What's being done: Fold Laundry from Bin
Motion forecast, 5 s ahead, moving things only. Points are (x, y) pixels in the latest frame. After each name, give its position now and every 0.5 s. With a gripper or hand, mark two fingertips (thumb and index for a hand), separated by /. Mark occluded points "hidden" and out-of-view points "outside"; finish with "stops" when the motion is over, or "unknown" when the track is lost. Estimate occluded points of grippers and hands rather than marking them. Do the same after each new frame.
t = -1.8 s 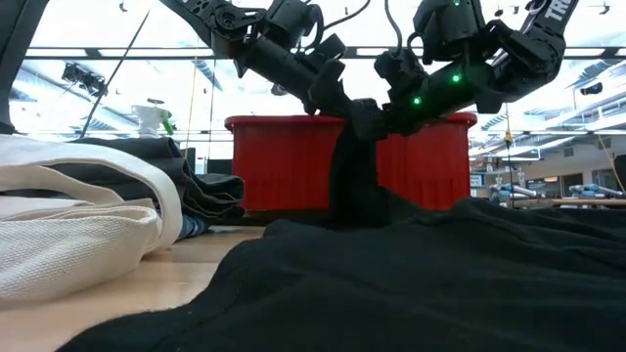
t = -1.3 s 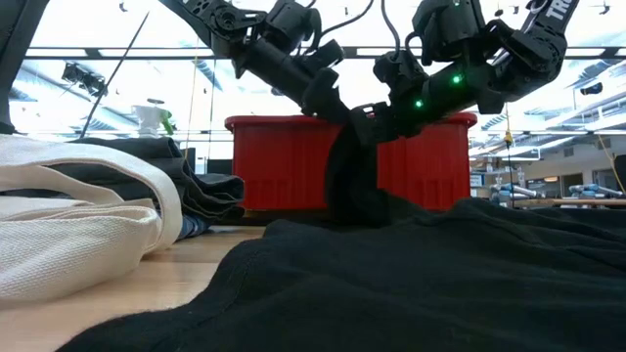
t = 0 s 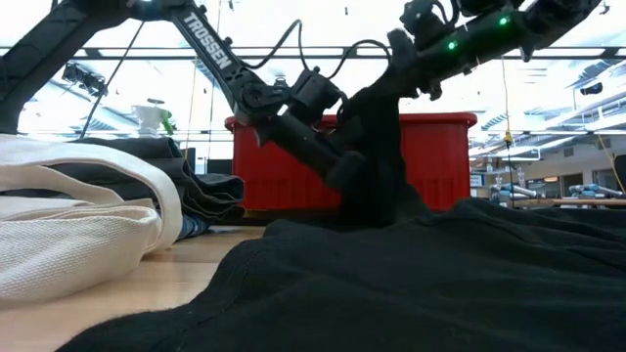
robot's left gripper: (378, 195)/(382, 198) (375, 173)/(381, 175) (365, 191)/(370, 195) (355, 191)/(359, 202) (333, 152)/(336, 157) (290, 136)/(292, 136) (295, 121)/(297, 119) (290, 130)/(293, 128) (270, 163)/(271, 162) (283, 151)/(282, 147) (305, 172)/(305, 169)
robot's right gripper: (364, 94)/(364, 94) (366, 101)/(366, 101) (365, 102)/(365, 102) (365, 103)/(365, 104) (366, 105)/(366, 106) (360, 92)/(360, 93) (319, 100)/(319, 100) (274, 143)/(281, 146) (318, 134)/(326, 138) (367, 186)/(378, 188) (400, 185)/(404, 191)

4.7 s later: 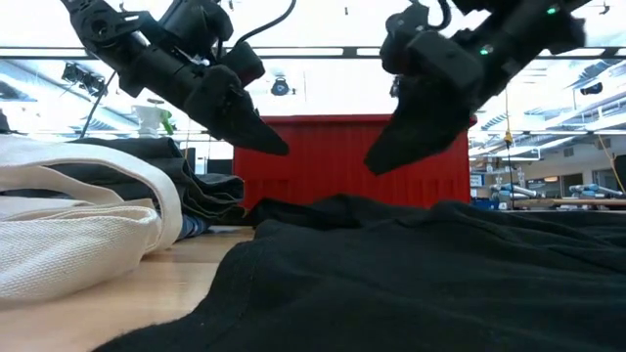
black garment: (409, 276) (409, 276) (409, 278) (442, 259) (475, 239) (481, 236) stops
robot's left gripper: (289, 153)/(288, 150) (317, 197)/(319, 197) (314, 249)/(315, 254) (272, 224)/(260, 216) (278, 169)/(272, 170) (271, 191)/(269, 196) (273, 187)/(271, 192) (288, 173)/(286, 180) (312, 174)/(308, 182) (316, 195)/(309, 202) (315, 209)/(306, 216)
robot's right gripper: (367, 166)/(373, 173) (422, 189)/(426, 197) (527, 228)/(532, 227) (567, 243)/(573, 234) outside (494, 170)/(509, 166) (357, 161)/(367, 163) (334, 160)/(341, 162) (364, 191)/(369, 192) (381, 212)/(387, 211) (367, 203)/(374, 203)

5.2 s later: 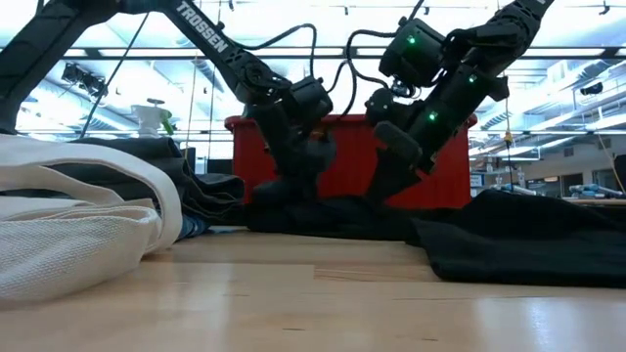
red plastic bin: (351, 164) (346, 165) (342, 166) (341, 166) stops
robot's left gripper: (318, 210)/(317, 211) (306, 181)/(306, 181) (305, 172)/(305, 171) (293, 184)/(295, 184) (288, 176)/(287, 174) (305, 167)/(302, 172) (304, 200)/(296, 205) (307, 198)/(298, 203) (311, 205)/(302, 210) (305, 209)/(304, 209) (317, 182)/(317, 182)
robot's right gripper: (366, 201)/(373, 202) (399, 227)/(407, 226) (438, 253)/(437, 251) (479, 236)/(476, 237) (472, 235)/(471, 234) (469, 232)/(467, 232) (447, 221)/(447, 221) (440, 217)/(439, 217) (435, 214)/(435, 214) stops

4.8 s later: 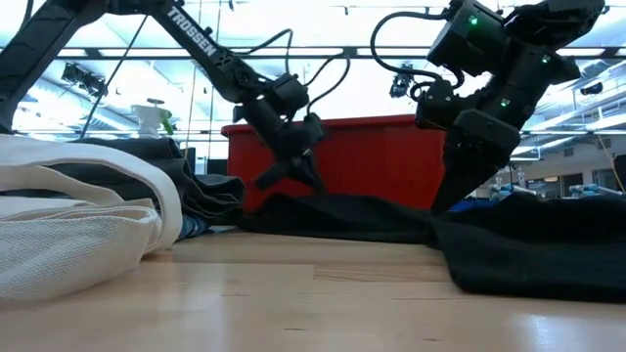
black garment: (483, 239) (478, 242) (479, 243) (486, 246) (486, 246) (486, 246) (486, 246) (486, 246) (484, 245) (472, 241) (469, 240)
robot's left gripper: (322, 189)/(322, 189) (317, 173)/(317, 173) (315, 169)/(315, 169) (307, 172)/(313, 180) (303, 152)/(308, 158) (276, 197)/(271, 208) (278, 204)/(277, 209) (279, 209)/(278, 214) (281, 209)/(281, 210) (287, 141)/(287, 141) (281, 134)/(281, 134)
robot's right gripper: (434, 213)/(434, 214) (438, 215)/(437, 216) (453, 217)/(451, 219) (450, 217)/(449, 218) (446, 216)/(445, 217) (433, 209)/(434, 209) (431, 205)/(432, 205) (424, 199)/(424, 200) (420, 197)/(421, 197) (425, 201)/(426, 200) (381, 157)/(385, 159)

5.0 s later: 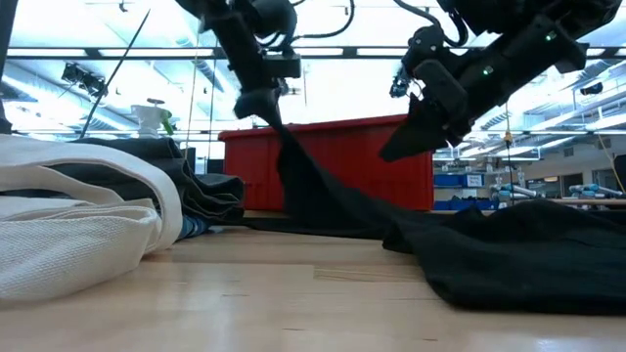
black garment: (469, 240) (483, 245) stops
robot's left gripper: (281, 134)/(281, 134) (247, 189)/(245, 193) (280, 184)/(278, 188) (260, 206)/(262, 207) (260, 223)/(265, 222) (270, 224)/(270, 224) (270, 182)/(270, 182) (254, 199)/(255, 199) (242, 221)/(242, 221) (239, 227)/(239, 229) (239, 197)/(239, 201)
robot's right gripper: (381, 157)/(385, 159) (379, 153)/(382, 155) (385, 161)/(388, 162) (389, 165)/(391, 166) (387, 165)/(390, 165) (387, 165)/(390, 165) (388, 165)/(390, 165) (387, 165)/(390, 165) (388, 164)/(391, 165) (389, 165)/(391, 166) (394, 171)/(396, 170)

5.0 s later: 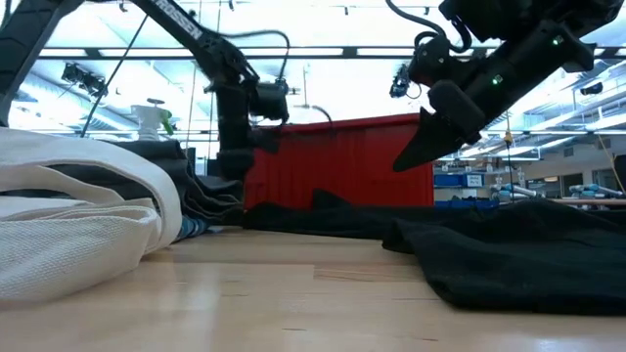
black garment: (480, 245) (480, 245) (480, 245) (480, 245) (472, 242) (472, 241) (472, 241) (472, 241) (472, 241) (468, 240) (465, 240)
human hand: outside outside (10, 35)/(78, 141) (31, 20)/(99, 144) outside outside outside outside outside outside outside
robot's left gripper: (239, 197)/(239, 201) (304, 190)/(308, 194) (307, 200)/(317, 205) (317, 195)/(325, 197) (333, 162)/(333, 162) (333, 155)/(334, 155) (332, 161)/(332, 161) (331, 162)/(331, 162) (331, 162)/(331, 162) (325, 160)/(325, 161) (323, 162)/(323, 162)
robot's right gripper: (394, 171)/(396, 170) (403, 178)/(406, 177) (400, 176)/(403, 175) (399, 175)/(401, 174) (399, 175)/(402, 175) (397, 172)/(400, 171) (350, 197)/(358, 190) (366, 229)/(375, 219) (372, 224)/(373, 222) (358, 232)/(358, 231) (358, 239)/(358, 238)

